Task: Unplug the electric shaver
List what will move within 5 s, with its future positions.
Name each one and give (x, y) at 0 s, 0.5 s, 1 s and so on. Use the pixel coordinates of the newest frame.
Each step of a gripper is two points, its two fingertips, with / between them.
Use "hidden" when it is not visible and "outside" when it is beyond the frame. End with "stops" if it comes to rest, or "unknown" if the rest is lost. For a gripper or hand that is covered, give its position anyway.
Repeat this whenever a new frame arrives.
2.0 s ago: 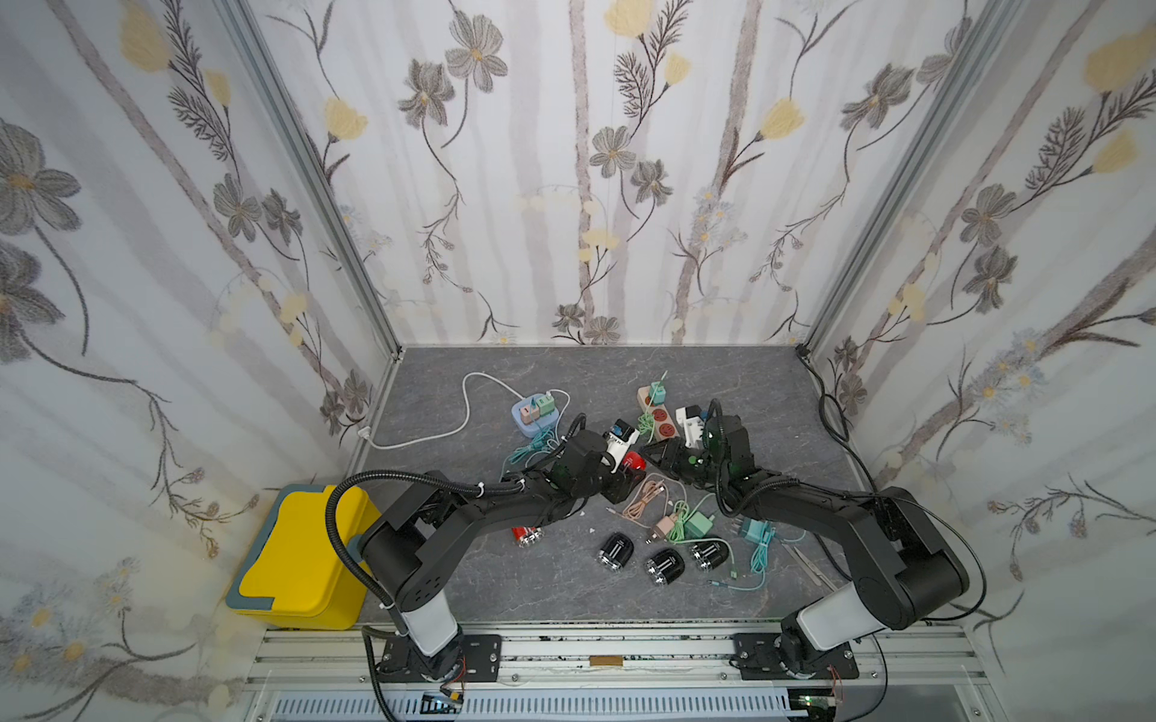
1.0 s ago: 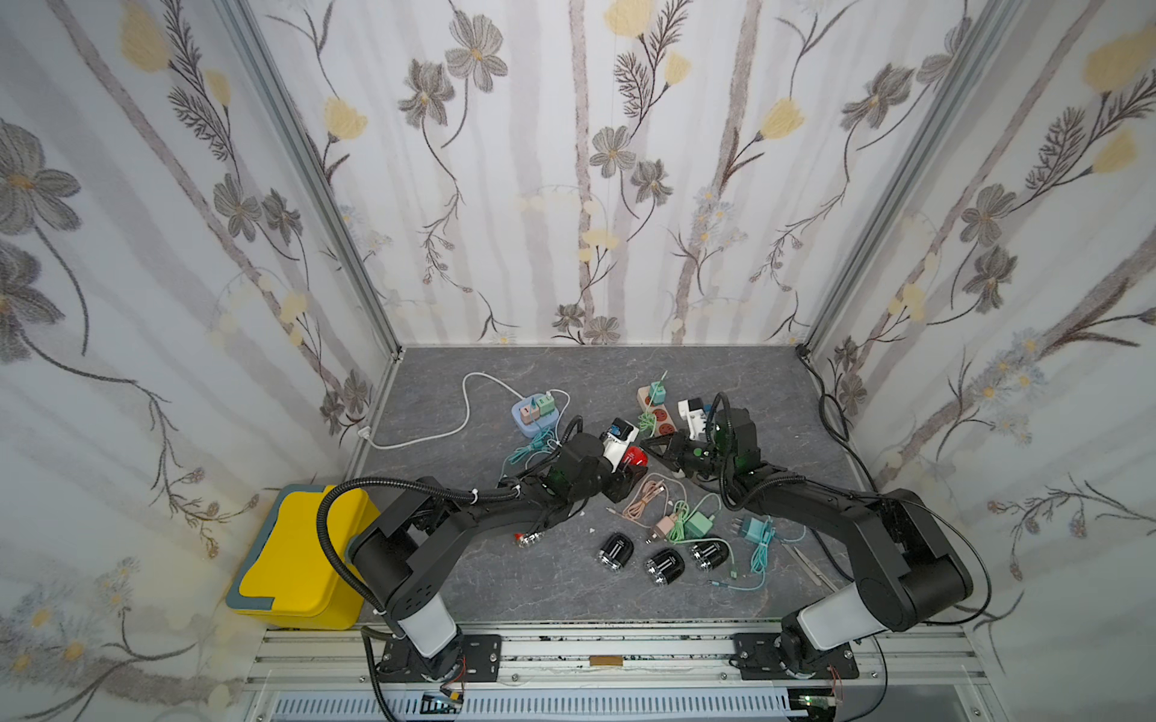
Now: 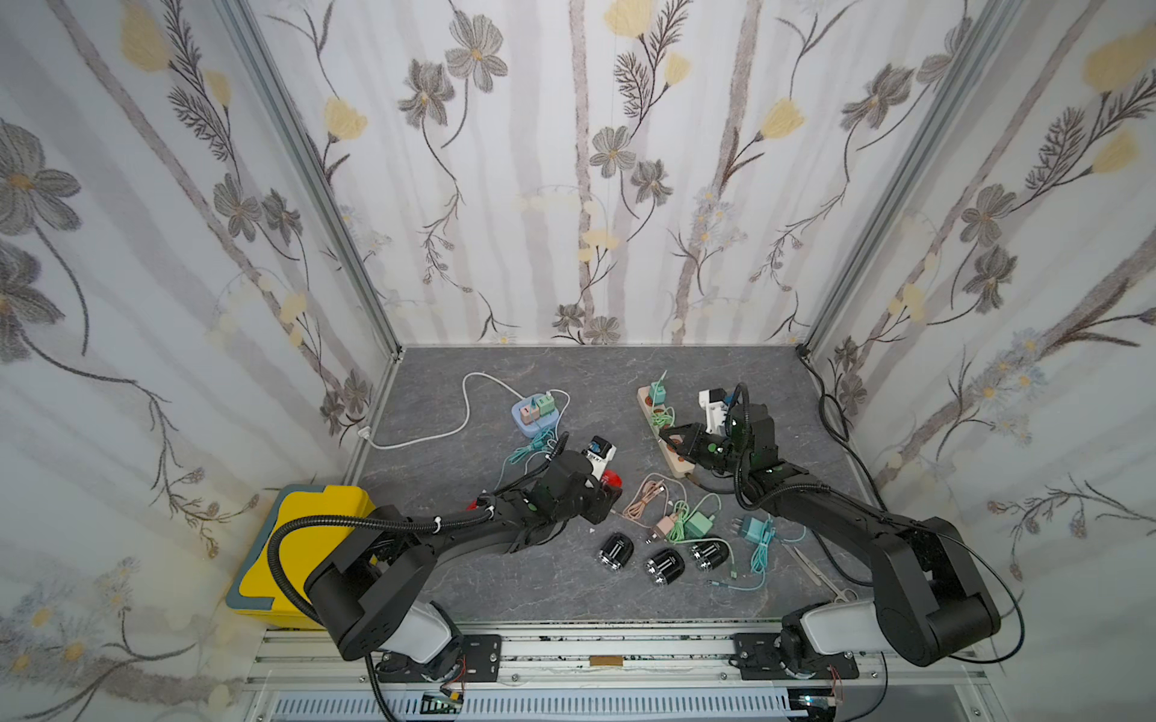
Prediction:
red shaver: (610, 484) hidden hidden (585, 543) stops
robot's left gripper: (599, 480)/(618, 492) (565, 531)/(586, 539) (566, 540)/(588, 547) (568, 541)/(599, 552) (566, 498)/(604, 500) (578, 479)/(610, 473) (584, 477)/(616, 472) (588, 476)/(619, 470) (588, 471)/(617, 463) (601, 462)/(621, 455) (634, 445)/(648, 438)
robot's right gripper: (661, 433)/(662, 433) (649, 444)/(650, 444) (644, 452)/(645, 452) (645, 452)/(656, 453) (674, 411)/(686, 411) (667, 392)/(679, 391) (657, 397)/(672, 396) (652, 389)/(667, 388) (654, 388)/(662, 387) (657, 381)/(666, 380) (651, 391)/(660, 390)

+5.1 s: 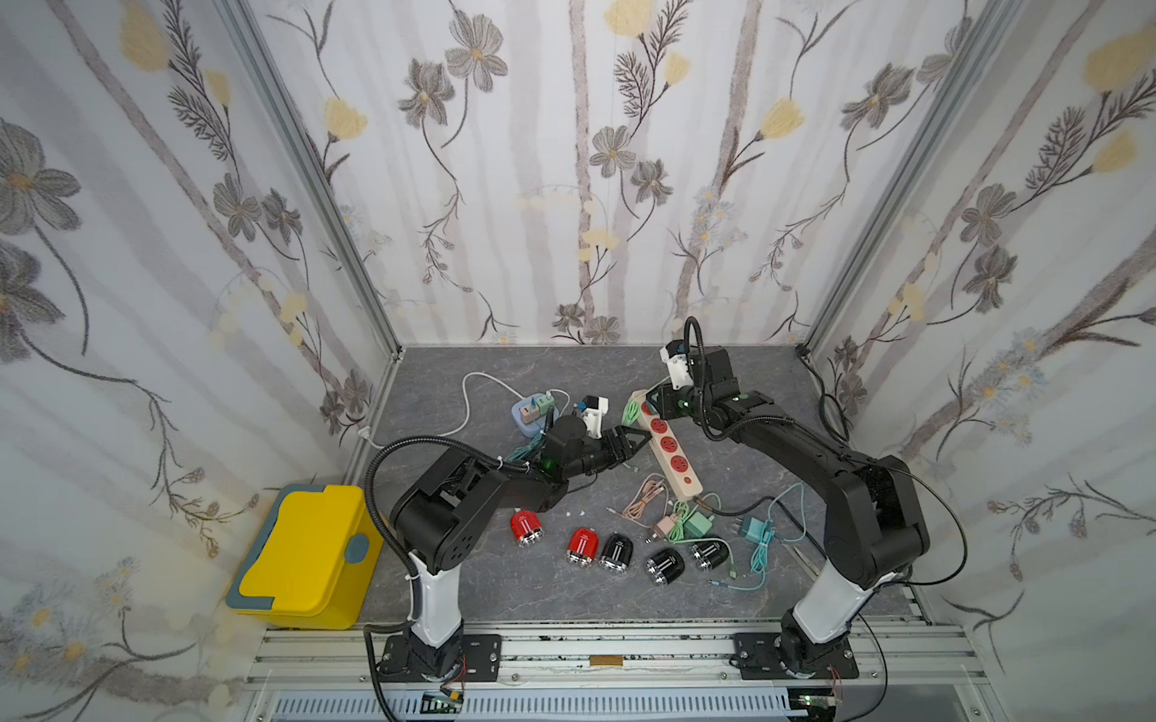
beige power strip with red sockets: (668, 449) (661, 459) (652, 462) (646, 455) (640, 448) (634, 441) (638, 421) (642, 412) (644, 421) stops
teal charger with green cable: (654, 401) (650, 406) (649, 406) (657, 400) (666, 394) (675, 389) (687, 401) (693, 409) (692, 411) (689, 416) (665, 425)
robot's left gripper: (636, 442)/(649, 434) (639, 430)/(648, 423) (633, 425)/(637, 422) (630, 417)/(634, 414) (620, 423)/(625, 419) (619, 418)/(623, 414) (618, 393)/(621, 388) (621, 392)/(625, 387) (626, 404)/(630, 399) (624, 410)/(635, 398) (611, 408)/(636, 389)
robot's right gripper: (650, 395)/(658, 394) (644, 401)/(652, 400) (643, 401)/(650, 401) (641, 392)/(649, 392) (640, 385)/(651, 383) (672, 380)/(682, 380) (688, 388)/(697, 387) (683, 399)/(691, 397) (682, 401)/(690, 399) (683, 405)/(690, 404) (661, 414)/(668, 411)

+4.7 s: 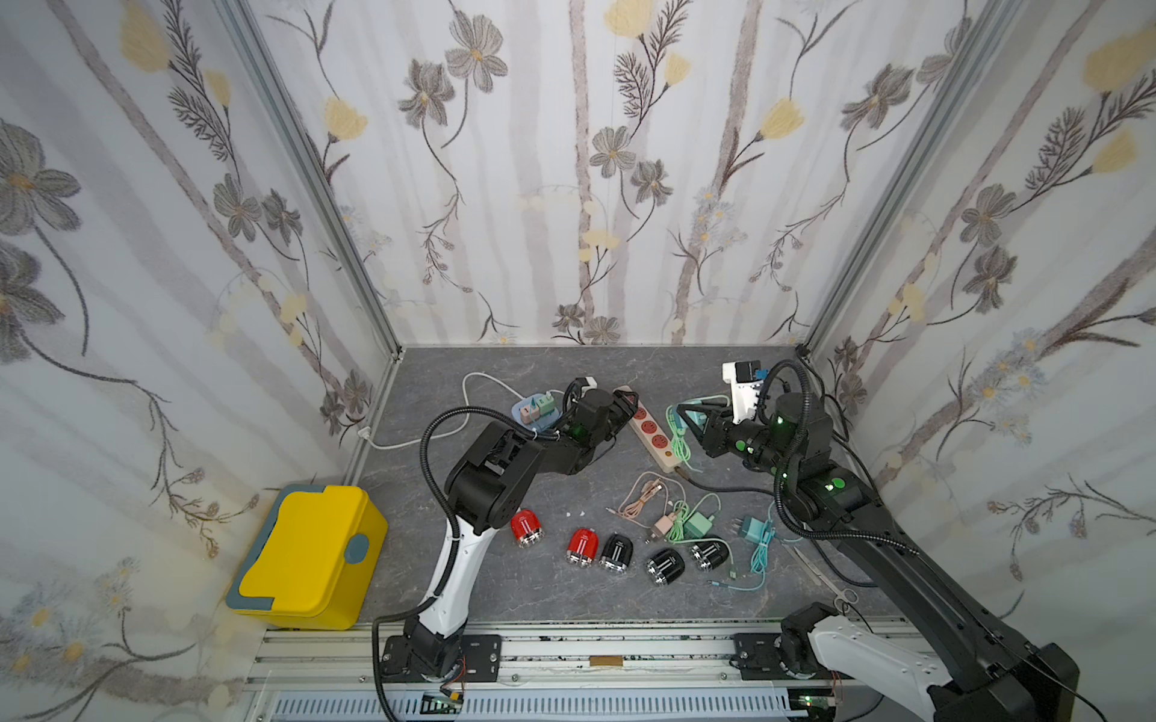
red shaver: (583, 545) (583, 545) (583, 545) (583, 545) (583, 545) (587, 546) (603, 552) (611, 558) stops
teal charger with green cable: (688, 419) (653, 428) (625, 439) (618, 459) (625, 478) (631, 485) stops
black shaver: (616, 552) (616, 552) (616, 552) (616, 552) (616, 552) (618, 552) (634, 558) stops
robot's left gripper: (623, 408)/(636, 394) (599, 408)/(627, 390) (541, 446)/(575, 434) (543, 474)/(577, 469) (556, 508)/(593, 508) (570, 533)/(605, 534) (598, 548)/(633, 550) (563, 511)/(600, 500) (504, 519)/(546, 504) (505, 531)/(540, 521) (504, 526)/(536, 519)
robot's right gripper: (680, 408)/(687, 406) (646, 415)/(653, 412) (612, 425)/(617, 422) (607, 457)/(613, 456) (615, 479)/(622, 479) (633, 471)/(651, 474) (649, 462)/(668, 464) (646, 464)/(664, 462) (623, 465)/(637, 462) (612, 474)/(625, 471) (604, 476)/(617, 472)

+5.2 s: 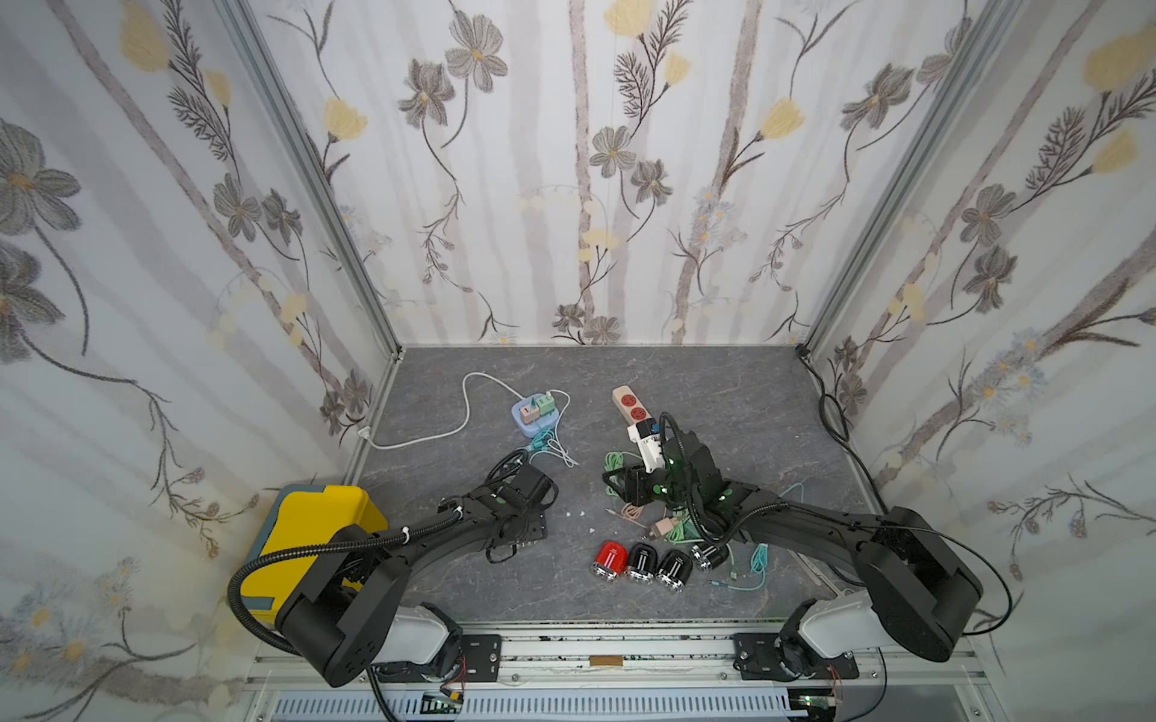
red shaver: hidden hidden (556, 500) (574, 491) (582, 487) (585, 489) (587, 498) hidden hidden hidden (573, 556)
white charging cable: (558, 448) (558, 448) (569, 439) (576, 437) stops
robot's left gripper: (503, 532)/(537, 527) (511, 531)/(533, 527) (547, 500)/(568, 499) (571, 489)/(590, 494) (577, 483)/(596, 491) (579, 485)/(598, 493) (583, 484)/(603, 493) (571, 509)/(591, 518) (558, 542)/(580, 545) (560, 552)/(582, 555) (551, 549)/(589, 553)
robot's right gripper: (603, 477)/(616, 473) (606, 480)/(619, 477) (605, 475)/(615, 474) (590, 456)/(600, 456) (583, 461)/(593, 460) (580, 469)/(581, 468) (588, 462)/(589, 463) (590, 442)/(591, 442) (587, 452)/(588, 452) (587, 459)/(588, 458) (583, 468)/(583, 468)

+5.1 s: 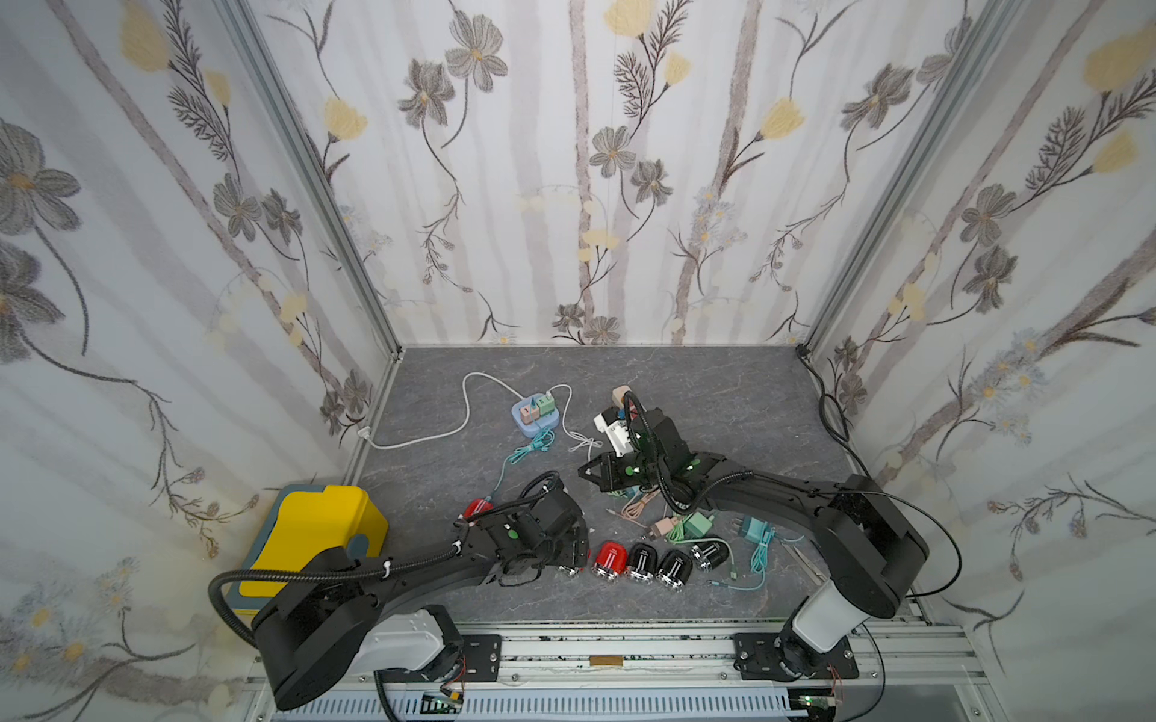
light blue socket block: (535, 415) (535, 415) (535, 415) (535, 415) (535, 415) (535, 415) (536, 415) (539, 417) (552, 428) (562, 445) (565, 457)
white charging cable: (580, 435) (571, 435) (571, 432) (571, 431) (571, 431) (571, 431) (571, 431) (573, 432) (583, 440) (597, 456) (600, 462)
robot's left gripper: (548, 544)/(587, 546) (512, 510)/(555, 500) (514, 457)/(552, 444) (506, 432)/(540, 415) (511, 382)/(545, 367) (526, 373)/(557, 359) (523, 379)/(551, 362) (535, 386)/(562, 370) (556, 396)/(580, 384) (571, 416)/(596, 408) (567, 417)/(593, 409)
robot's right gripper: (580, 472)/(581, 472) (565, 495)/(568, 494) (571, 491)/(584, 488) (587, 475)/(601, 470) (610, 467)/(625, 462) (620, 471)/(635, 467) (623, 471)/(638, 467) (625, 472)/(640, 468) (634, 480)/(645, 478) (645, 482)/(656, 480) (641, 475)/(649, 473)

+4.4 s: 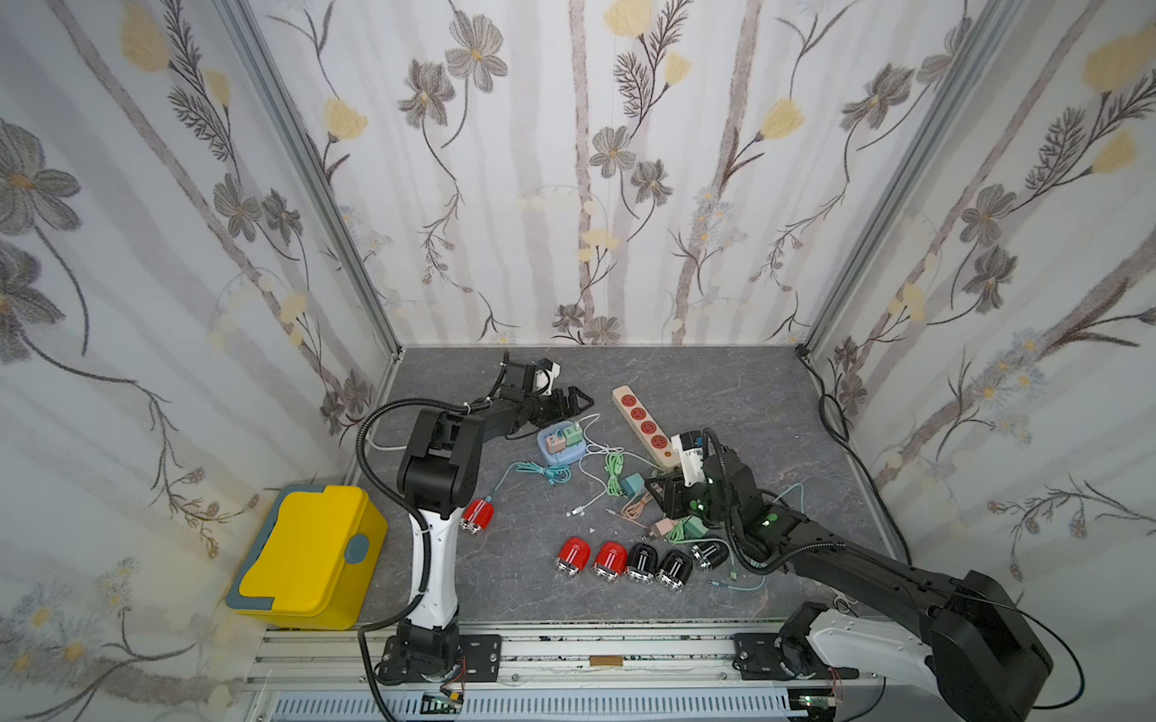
robot's left gripper: (568, 413)/(593, 403) (570, 421)/(595, 413) (546, 416)/(579, 406) (547, 504)/(577, 494) (560, 491)/(582, 481) (543, 470)/(571, 469) (534, 459)/(558, 460) (551, 425)/(576, 433) (565, 421)/(589, 434) (579, 430)/(597, 442) (577, 442)/(590, 453)
robot's right gripper: (645, 483)/(655, 481) (644, 479)/(652, 478) (628, 444)/(636, 441) (615, 426)/(625, 422) (603, 413)/(614, 410) (610, 436)/(620, 433) (599, 437)/(608, 435) (606, 458)/(613, 457) (612, 460)/(619, 460) stops

